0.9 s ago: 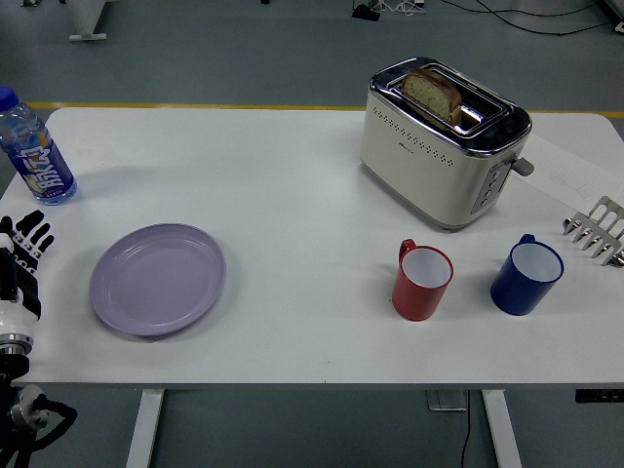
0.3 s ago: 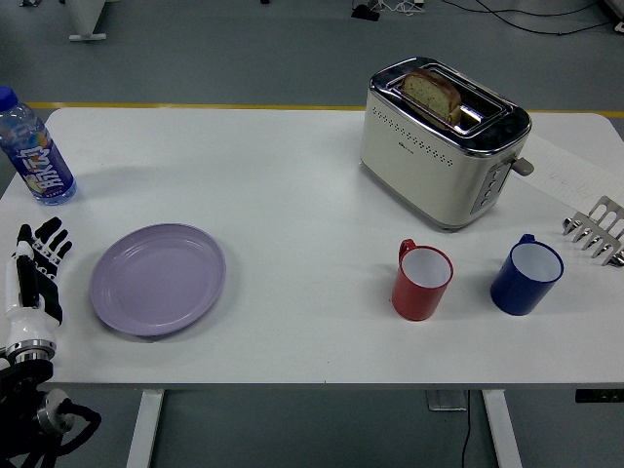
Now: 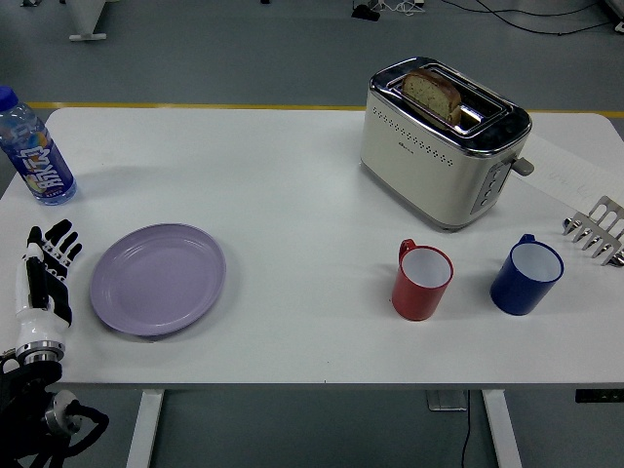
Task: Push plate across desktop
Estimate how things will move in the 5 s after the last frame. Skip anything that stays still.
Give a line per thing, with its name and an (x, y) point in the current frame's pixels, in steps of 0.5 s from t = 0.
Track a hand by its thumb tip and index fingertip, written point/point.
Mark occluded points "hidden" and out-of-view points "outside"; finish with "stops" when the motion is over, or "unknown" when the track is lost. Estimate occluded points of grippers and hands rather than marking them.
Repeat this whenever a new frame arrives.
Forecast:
purple plate: (158, 280) (158, 280) (168, 276) (182, 273) (197, 271) (211, 273) (240, 284) (274, 298) (301, 311) (311, 317) (311, 317)
black and white robot hand: (36, 229)/(68, 222) (58, 230)/(90, 223) (76, 230)/(106, 222) (91, 223)/(122, 216) (106, 218)/(138, 211) (123, 218)/(154, 211) (156, 223)/(187, 217) (193, 228)/(225, 224) (222, 234)/(254, 232) (200, 223)/(233, 219) (118, 198)/(152, 194)

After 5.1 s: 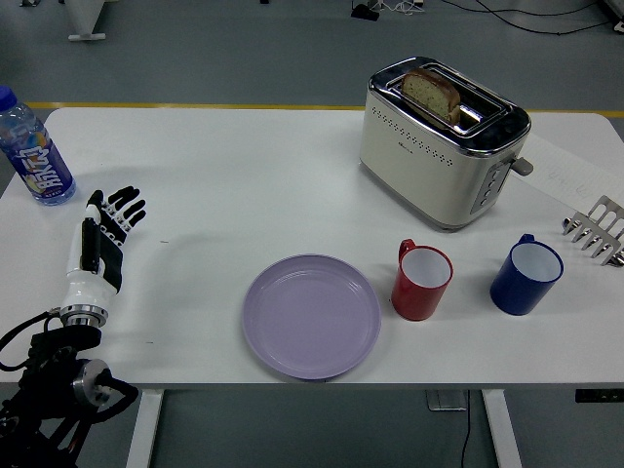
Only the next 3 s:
black and white robot hand: (98, 193)/(133, 189) (4, 179)/(41, 175) (0, 182)/(24, 176) (0, 184)/(34, 178) (0, 189)/(36, 186) (1, 194)/(40, 193) (2, 193)/(42, 193)

